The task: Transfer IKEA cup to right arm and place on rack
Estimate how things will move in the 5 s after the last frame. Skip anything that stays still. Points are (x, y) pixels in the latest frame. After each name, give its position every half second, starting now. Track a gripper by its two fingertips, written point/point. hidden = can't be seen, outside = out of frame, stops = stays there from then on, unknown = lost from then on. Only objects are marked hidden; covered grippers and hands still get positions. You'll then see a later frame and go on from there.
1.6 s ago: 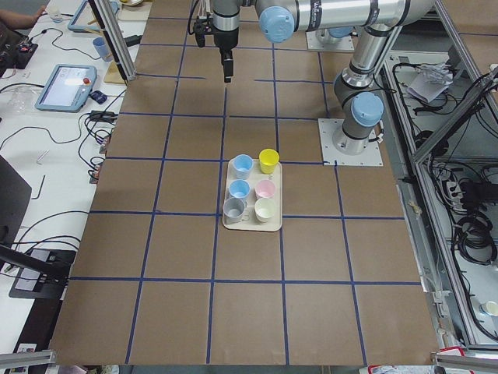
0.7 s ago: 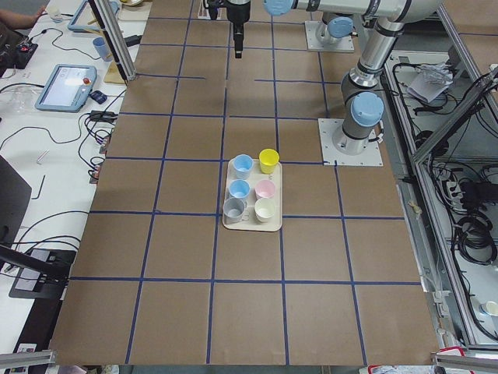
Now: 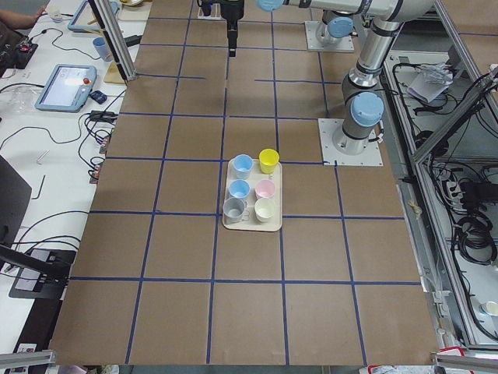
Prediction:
robot's left gripper: (232, 57)/(232, 43) (234, 60)/(234, 45) (231, 73)/(231, 56) (239, 127)/(238, 107) (239, 186)/(241, 163) (230, 224)/(236, 201) (230, 236)/(236, 213) (231, 235)/(236, 212) (233, 235)/(238, 213) (234, 230)/(237, 218) (235, 222)/(235, 222)

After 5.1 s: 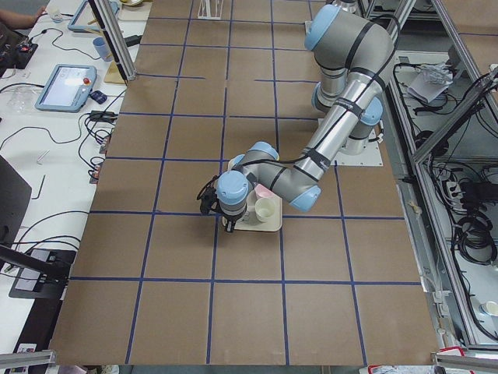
robot's left gripper: (234, 220)/(234, 219) (219, 167)/(219, 166) (209, 99)/(209, 98) (214, 55)/(214, 54) (223, 22)/(223, 21) (236, 12)/(236, 11) (239, 1)/(240, 0) outside outside stops

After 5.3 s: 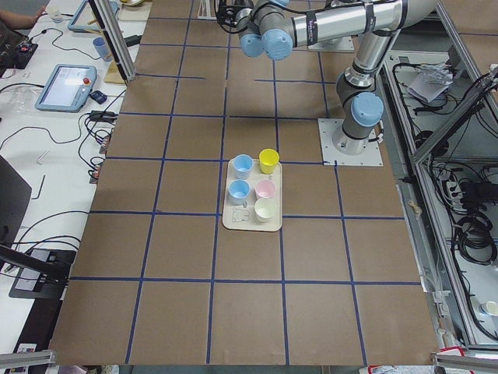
robot's left gripper: outside outside outside outside (233, 2)/outside (229, 16)/outside (231, 43)/(233, 17) (224, 68)/(227, 42) (216, 75)/(221, 54) (220, 64)/(222, 49) (224, 60)/(223, 44)
robot's right gripper: outside outside outside outside outside outside outside/(241, 0) outside outside outside outside

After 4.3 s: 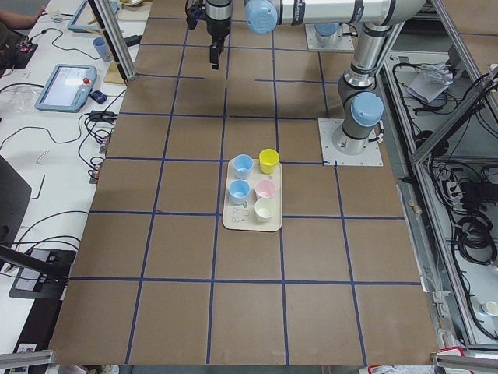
robot's left gripper: (216, 69)/(220, 53) (223, 62)/(223, 47) (224, 58)/(224, 41) (223, 58)/(224, 41) (222, 58)/(224, 41) (222, 58)/(224, 41) (222, 59)/(224, 42) (222, 59)/(223, 41) (222, 60)/(223, 43) (223, 62)/(225, 45) (225, 62)/(228, 45)

